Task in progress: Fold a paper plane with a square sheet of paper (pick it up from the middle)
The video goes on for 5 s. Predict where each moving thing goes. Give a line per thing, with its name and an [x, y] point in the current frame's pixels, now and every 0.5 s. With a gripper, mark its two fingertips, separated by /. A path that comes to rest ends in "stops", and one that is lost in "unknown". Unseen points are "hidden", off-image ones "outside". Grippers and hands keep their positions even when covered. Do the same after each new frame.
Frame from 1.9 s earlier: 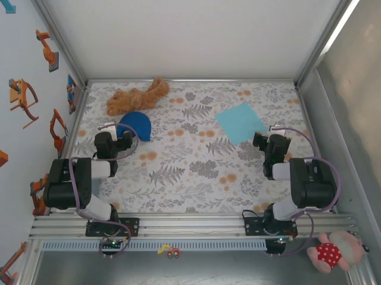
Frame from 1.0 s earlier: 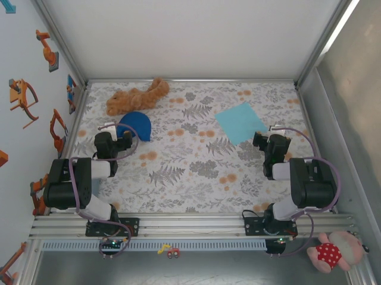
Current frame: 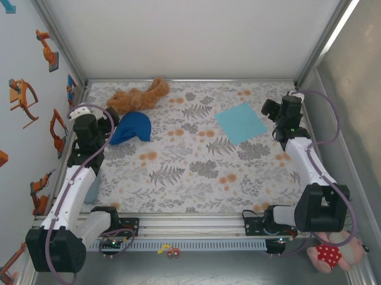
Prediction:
light blue paper sheet: [241, 123] [241, 123] [241, 123] [235, 139] [213, 155] [208, 159] [207, 159] [205, 161] stops
robot's left gripper: [89, 120]/[109, 110] [124, 124]/[137, 118] [155, 133]/[165, 130] [165, 136]/[175, 133] [174, 147]/[180, 144] [188, 153]/[192, 152] [188, 154]/[192, 153] [185, 151]/[189, 149] [185, 150]/[191, 148] [187, 157]/[192, 155] [188, 156]/[192, 155]
robot's right gripper: [270, 104]/[290, 113] [248, 116]/[255, 120] [245, 111]/[251, 115] [244, 125]/[250, 130] [217, 146]/[222, 151] [213, 133]/[219, 135] [214, 142]/[221, 144] [216, 148]/[222, 151] [219, 149]/[224, 152] [220, 156]/[224, 158] [218, 155]/[222, 157]

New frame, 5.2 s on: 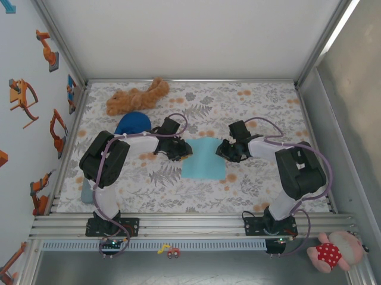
light blue paper sheet: [204, 159] [201, 156] [199, 155] [196, 154] [192, 154] [186, 149] [183, 133] [184, 125] [183, 124] [183, 126] [196, 128]
robot's left gripper: [188, 156]/[191, 155] [188, 155]/[193, 153] [187, 153]/[195, 148] [186, 152]/[197, 145] [185, 153]/[194, 148] [182, 146]/[186, 144] [182, 128]/[184, 127] [184, 120]/[185, 119] [179, 120]/[180, 118] [176, 125]/[179, 121] [152, 133]/[165, 125]
robot's right gripper: [218, 154]/[221, 156] [212, 151]/[215, 153] [210, 150]/[213, 152] [202, 150]/[205, 152] [198, 149]/[201, 151] [203, 140]/[208, 143] [197, 127]/[205, 132] [189, 124]/[195, 129] [190, 122]/[193, 125] [192, 123]/[193, 123] [211, 119]/[211, 119]

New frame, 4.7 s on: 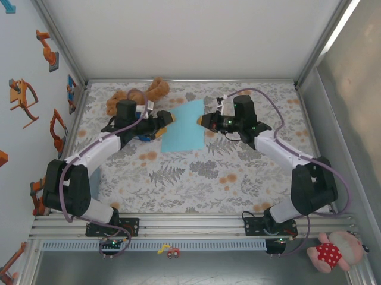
light blue paper sheet: [183, 127] [204, 128] [201, 137] [193, 147] stops
robot's left gripper: [166, 129]/[175, 121] [152, 136]/[165, 129] [158, 144]/[171, 137] [173, 148]/[185, 143] [179, 148]/[190, 145] [183, 149]/[190, 146] [183, 150]/[190, 148] stops
robot's right gripper: [197, 122]/[197, 122] [210, 118]/[210, 118] [190, 136]/[191, 136] [193, 141]/[194, 142] [197, 143]/[197, 143] [197, 142]/[198, 144] [210, 135]/[214, 137] [213, 140]/[217, 142] [212, 142]/[217, 144] [209, 142]/[213, 144] [199, 146]/[200, 147]

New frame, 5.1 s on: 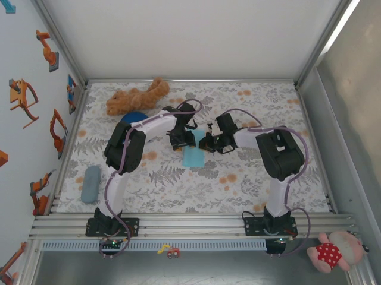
robot's left gripper: [182, 151]/[192, 150] [183, 149]/[192, 148] [184, 133]/[192, 132] [194, 145]/[196, 145] [193, 149]/[195, 148] [183, 149]/[184, 148] [188, 143]/[189, 142] [184, 143]/[185, 142] [185, 136]/[186, 136] [187, 136]/[188, 136] [182, 129]/[184, 129]

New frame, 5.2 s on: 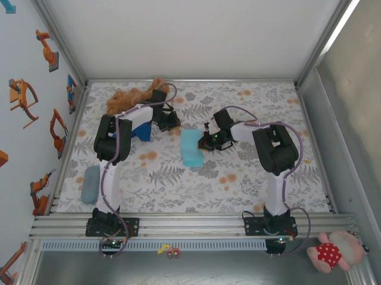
robot's left gripper: [179, 127]/[181, 127] [189, 137]/[191, 136] [190, 147]/[191, 146] [184, 152]/[185, 151] [183, 148]/[184, 148] [186, 158]/[187, 157] [183, 159]/[184, 158] [189, 162]/[190, 161] [177, 168]/[179, 167] [185, 145]/[188, 144] [186, 141]/[189, 140]
robot's right gripper: [199, 151]/[199, 151] [199, 151]/[199, 151] [199, 151]/[199, 151] [199, 151]/[199, 151] [199, 151]/[199, 151] [199, 151]/[199, 151] [199, 151]/[199, 151] [199, 151]/[199, 151] [199, 150]/[199, 150] [205, 139]/[208, 140] [213, 152]/[223, 158]

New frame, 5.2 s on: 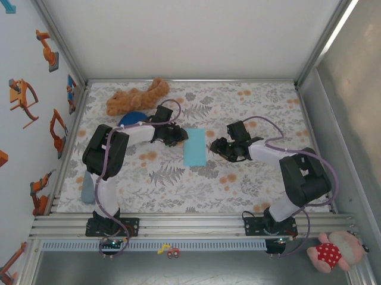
robot's right gripper: [212, 149]/[219, 154] [207, 151]/[212, 155] [203, 156]/[208, 159] [204, 157]/[208, 160] [203, 159]/[207, 162] [202, 161]/[207, 163] [201, 159]/[204, 161] [201, 158]/[201, 158] [202, 159]/[202, 159] [193, 152]/[193, 152] [191, 151]/[191, 151]

